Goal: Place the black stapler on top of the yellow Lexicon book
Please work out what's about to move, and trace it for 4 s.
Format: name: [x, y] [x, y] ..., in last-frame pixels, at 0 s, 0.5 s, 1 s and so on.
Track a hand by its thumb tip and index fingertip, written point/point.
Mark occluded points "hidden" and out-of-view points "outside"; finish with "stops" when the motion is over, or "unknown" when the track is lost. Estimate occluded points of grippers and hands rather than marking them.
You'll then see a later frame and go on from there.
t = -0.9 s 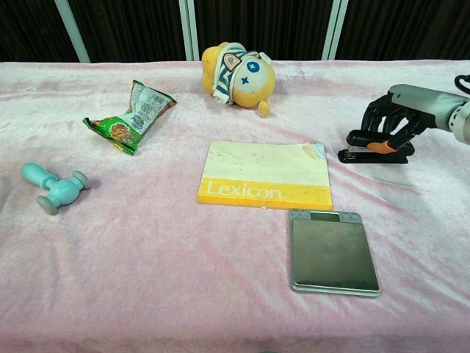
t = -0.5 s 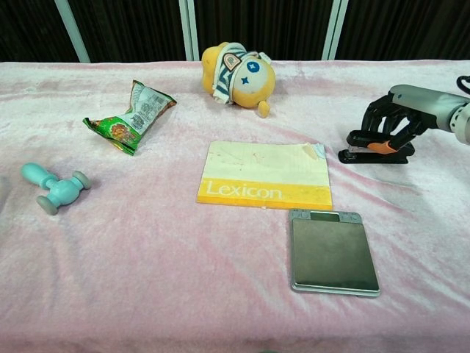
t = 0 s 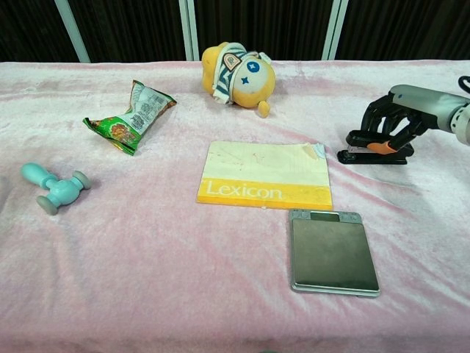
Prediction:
black stapler: [376, 148] [375, 140] [358, 126] [309, 134] [265, 156] [259, 156] stops
five-fingered robot hand: [369, 146]/[365, 135] [369, 138]/[364, 125] [351, 124]/[346, 110] [298, 132]/[296, 116] [251, 152]/[253, 138] [249, 150]/[249, 128] [258, 140]/[257, 89] [409, 69]/[425, 22] outside

